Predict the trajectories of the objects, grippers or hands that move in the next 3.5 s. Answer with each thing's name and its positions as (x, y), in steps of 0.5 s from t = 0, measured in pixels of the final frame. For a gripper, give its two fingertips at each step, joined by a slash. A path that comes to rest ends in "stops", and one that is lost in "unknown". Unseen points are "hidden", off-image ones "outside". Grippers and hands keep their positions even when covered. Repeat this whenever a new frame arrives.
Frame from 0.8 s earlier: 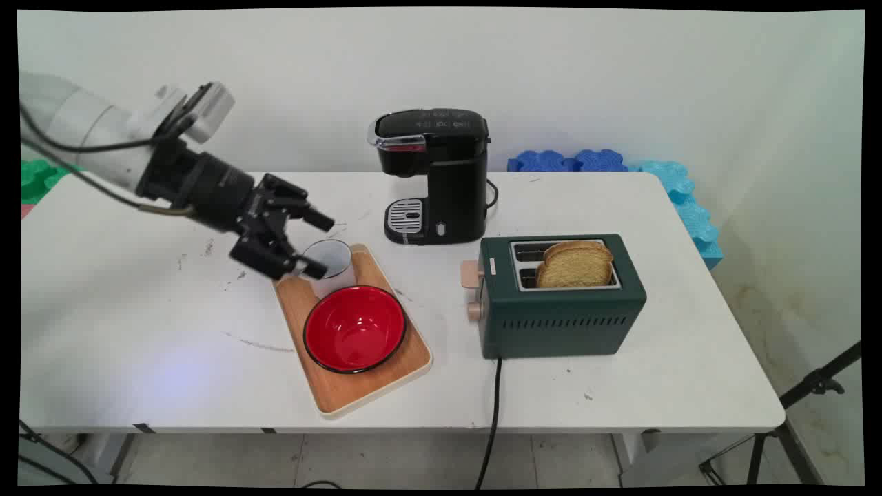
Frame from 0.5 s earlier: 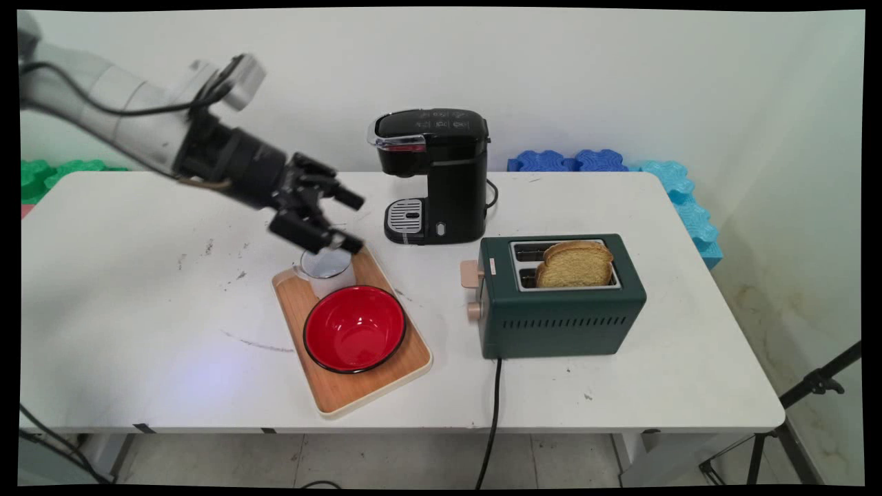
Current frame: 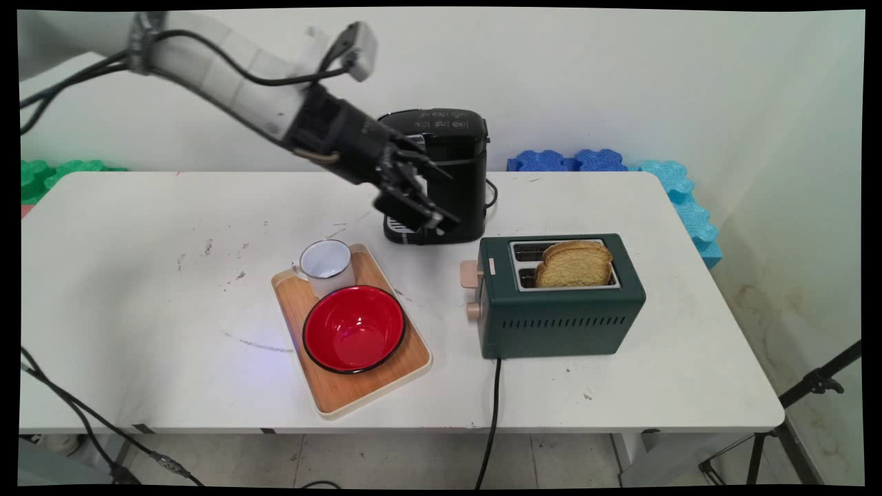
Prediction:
beige toaster lever: (470, 274) (470, 274) (470, 274) (470, 274) (470, 277) (470, 281) (470, 288) (471, 296)
slice of bread: (572, 277) (572, 277) (572, 277) (572, 277) (572, 279) (571, 284) (571, 290) (571, 296)
slice of bread: (573, 269) (573, 269) (573, 269) (573, 269) (572, 271) (571, 276) (571, 283) (571, 289)
black robot gripper: (456, 226)/(452, 180) (482, 233)/(486, 222) (475, 254)/(481, 248) (465, 270)/(470, 265) (471, 275)/(476, 269) (472, 280)/(478, 275) (473, 286)/(478, 280) (473, 293)/(478, 288)

